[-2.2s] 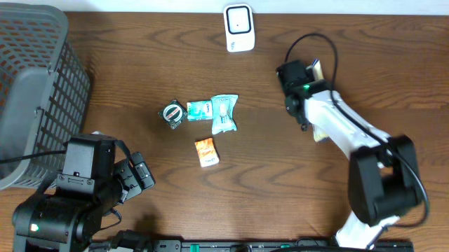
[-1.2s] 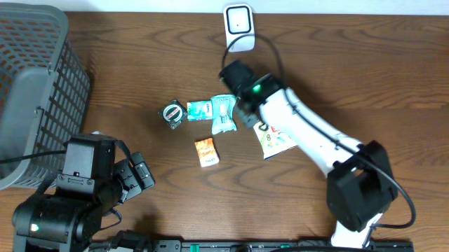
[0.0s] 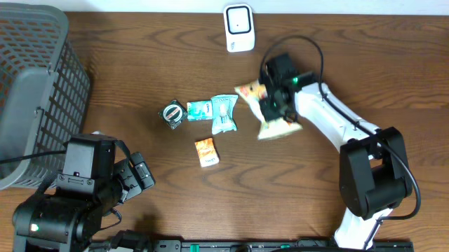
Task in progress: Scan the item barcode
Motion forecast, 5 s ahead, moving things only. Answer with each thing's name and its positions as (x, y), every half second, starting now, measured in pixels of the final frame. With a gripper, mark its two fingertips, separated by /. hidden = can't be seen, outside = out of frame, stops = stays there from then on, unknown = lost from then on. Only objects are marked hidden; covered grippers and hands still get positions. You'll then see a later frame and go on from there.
yellow snack bag: (267, 109) (245, 33) (238, 12) (238, 11) (307, 10) (384, 62) (398, 66) stops
robot's right gripper: (270, 110)/(270, 110) (251, 28)/(251, 28) (240, 8)/(240, 8) (243, 8)/(243, 8) (322, 8)/(322, 8) (389, 57)/(411, 57) (374, 60)/(393, 62) (288, 69)/(306, 72) (236, 83)/(261, 82) (210, 100)/(238, 97) (212, 113)/(242, 109)

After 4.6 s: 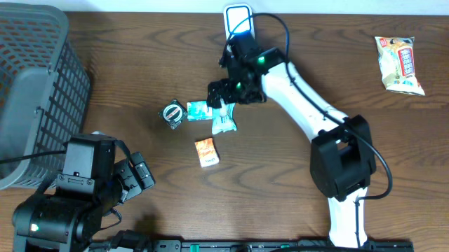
light teal wipes packet: (224, 114) (224, 114) (224, 114) (225, 114) (226, 115) (235, 115) (246, 113) (252, 114) stops
robot's right gripper: (209, 105)/(238, 102) (214, 111)/(244, 108) (223, 108)/(240, 108) (226, 113)/(236, 113) (227, 117)/(231, 117) (240, 120)/(240, 120) (244, 115)/(244, 115) (252, 112)/(254, 112) (248, 116)/(263, 115) (241, 112)/(255, 109) (244, 114)/(255, 112)

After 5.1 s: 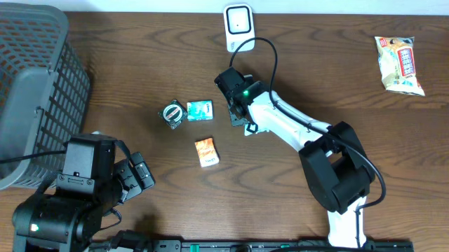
light teal wipes packet: (255, 115) (255, 115) (250, 116) (248, 116) (247, 117) (245, 116) (240, 116) (227, 120) (231, 119) stops
robot's right gripper: (244, 115)/(255, 113) (250, 114)/(250, 114) (242, 112)/(242, 112) (234, 119)/(246, 116) (234, 126)/(249, 119) (248, 121)/(248, 121) (235, 118)/(235, 118) (227, 124)/(227, 124) (251, 120)/(261, 125) (258, 112)/(274, 115) (223, 115)/(238, 112)

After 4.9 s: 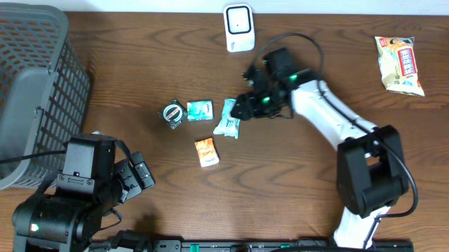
light teal wipes packet: (230, 118) (239, 121) (249, 125) (255, 128) (255, 128) (255, 128) (251, 129) (247, 130) (251, 126) (244, 125) (236, 127)
robot's right gripper: (230, 114)/(245, 112) (217, 122)/(231, 118) (238, 130)/(256, 126) (234, 125)/(254, 117) (241, 134)/(259, 127) (243, 134)/(257, 128) (241, 130)/(241, 130) (235, 123)/(235, 123) (254, 124)/(260, 128) (280, 113)/(288, 119) (249, 119)/(261, 118)

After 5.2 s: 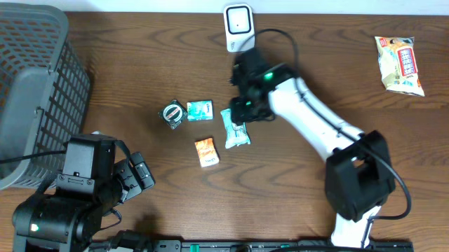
light teal wipes packet: (236, 127) (236, 126) (234, 125) (239, 118) (246, 120) (255, 123) (259, 121) (259, 121) (263, 125) stops
robot's right gripper: (232, 120)/(248, 115) (213, 131)/(234, 120) (229, 130)/(240, 125) (233, 122)/(233, 122) (241, 114)/(241, 114) (260, 121)/(267, 126) (279, 111)/(283, 112) (252, 128)/(257, 127) (272, 134)/(277, 134) (282, 117)/(295, 118) (266, 111)/(293, 113)

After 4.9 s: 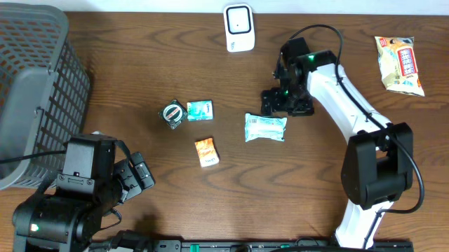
light teal wipes packet: (265, 127) (265, 127) (265, 127) (264, 127) (262, 127) (257, 132) (257, 112) (258, 92) (274, 96) (289, 99) hidden
robot's right gripper: (263, 113)/(293, 113) (264, 121)/(293, 122) (262, 122)/(293, 125) (269, 120)/(287, 125) (271, 126)/(278, 129) (269, 129)/(269, 129) (269, 103)/(269, 103) (272, 86)/(272, 86) (273, 90)/(273, 90) (298, 99)/(298, 99) (278, 114)/(280, 113)

